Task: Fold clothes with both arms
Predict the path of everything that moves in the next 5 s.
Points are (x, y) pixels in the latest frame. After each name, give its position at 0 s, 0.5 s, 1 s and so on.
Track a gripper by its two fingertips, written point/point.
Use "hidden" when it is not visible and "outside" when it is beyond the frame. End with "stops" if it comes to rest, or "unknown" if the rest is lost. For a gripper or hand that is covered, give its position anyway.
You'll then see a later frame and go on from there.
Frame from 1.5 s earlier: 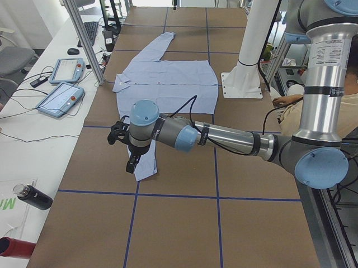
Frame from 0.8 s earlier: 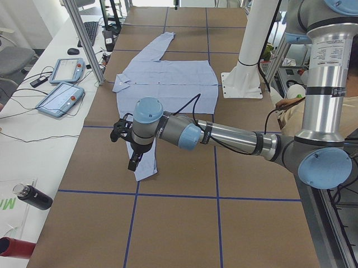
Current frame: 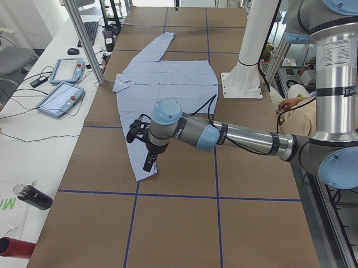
robot's left gripper: (147, 168)/(155, 150) (144, 167)/(153, 150) (144, 170)/(153, 153) (143, 172)/(152, 154) (143, 172)/(151, 154) (142, 170)/(150, 152) (142, 170)/(150, 152) (142, 170)/(149, 152) (140, 165)/(148, 147) (138, 163)/(148, 145) (139, 159)/(148, 141)
robot's right gripper: (177, 12)/(175, 8) (173, 19)/(174, 15) (169, 32)/(173, 29) (170, 34)/(175, 32) (171, 35)/(175, 33) (171, 35)/(174, 34) (173, 34)/(173, 34) (166, 31)/(166, 31) (153, 38)/(153, 38) (146, 56)/(146, 56) (144, 64)/(144, 64)

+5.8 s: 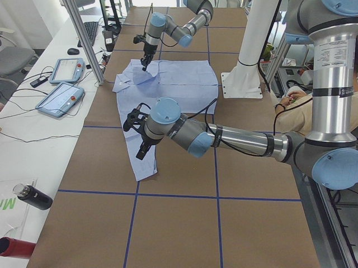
robot's left gripper: (140, 155)/(150, 138) (140, 154)/(150, 137) (132, 158)/(142, 142) (129, 169)/(137, 153) (137, 172)/(142, 157) (145, 181)/(148, 168) (147, 180)/(149, 170) (148, 179)/(150, 169) (149, 179)/(151, 169) (150, 177)/(151, 171) (150, 176)/(151, 174)
robot's right gripper: (144, 71)/(144, 71) (141, 73)/(144, 71) (139, 72)/(146, 68) (140, 68)/(147, 64) (144, 63)/(151, 60) (146, 62)/(152, 59) stops

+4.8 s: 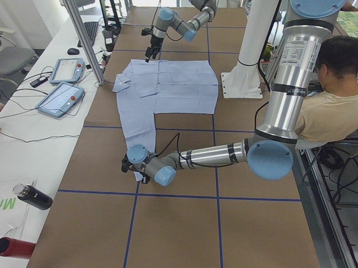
robot's left gripper: (150, 176)/(151, 173) (150, 174)/(150, 174) (149, 173)/(150, 171) (151, 174)/(152, 168) (153, 176)/(153, 170) (153, 177)/(153, 170) (153, 176)/(153, 170) (153, 177)/(153, 171) (153, 176)/(153, 172) (151, 172)/(151, 172) (138, 150)/(138, 150)
robot's right gripper: (147, 62)/(153, 59) (147, 63)/(154, 60) (148, 63)/(154, 60) (148, 63)/(154, 60) (149, 64)/(155, 61) (149, 64)/(156, 61) (149, 64)/(156, 61) (150, 64)/(156, 61) (150, 64)/(156, 61) (150, 64)/(156, 60) (155, 58)/(160, 55)

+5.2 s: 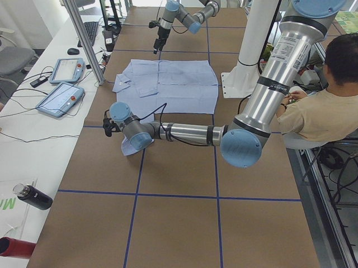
light blue shirt: (161, 94) (163, 92) (164, 90) (166, 88) stops
robot's left gripper: (132, 132)/(132, 132) (136, 99)/(136, 99) (143, 77)/(143, 77) (149, 61)/(149, 61) (155, 57)/(155, 57) (160, 57)/(160, 57) (162, 57)/(162, 57) (161, 57)/(160, 55) (162, 57)/(159, 48) (165, 64)/(163, 54) (164, 70)/(164, 60)
robot's right gripper: (155, 54)/(160, 51) (152, 45)/(156, 41) (153, 35)/(157, 31) (155, 30)/(158, 26) (155, 29)/(158, 25) (155, 29)/(159, 25) (155, 29)/(159, 25) (155, 29)/(159, 26) (157, 31)/(161, 28) (168, 43)/(173, 40) (186, 54)/(192, 52)

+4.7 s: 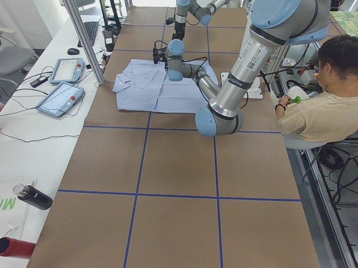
robot's left gripper: (165, 68)/(165, 58) (164, 70)/(164, 59) (164, 69)/(164, 58) (164, 69)/(164, 58) (163, 70)/(164, 59) (163, 70)/(164, 59) (163, 71)/(163, 60) (164, 72)/(164, 61) (167, 75)/(167, 64) (186, 97)/(185, 87) (201, 110)/(199, 100)
robot's right gripper: (174, 48)/(180, 45) (193, 59)/(199, 56) (201, 60)/(207, 57) (202, 60)/(208, 58) (202, 61)/(209, 59) (203, 62)/(209, 59) (204, 62)/(209, 60) (206, 62)/(206, 61) (207, 60)/(207, 60) (209, 59)/(209, 59) (210, 59)/(210, 59)

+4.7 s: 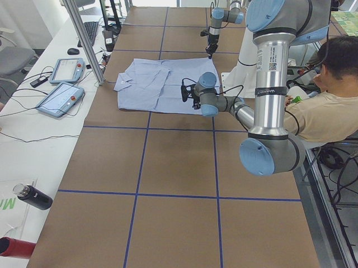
robot's left gripper: (192, 105)/(191, 95) (206, 112)/(203, 102) (211, 114)/(208, 105) (212, 115)/(209, 107) (213, 116)/(210, 108) (213, 115)/(211, 109) (214, 116)/(211, 110) (214, 118)/(212, 111) (215, 117)/(212, 111) (215, 117)/(212, 112) (213, 114)/(213, 113)

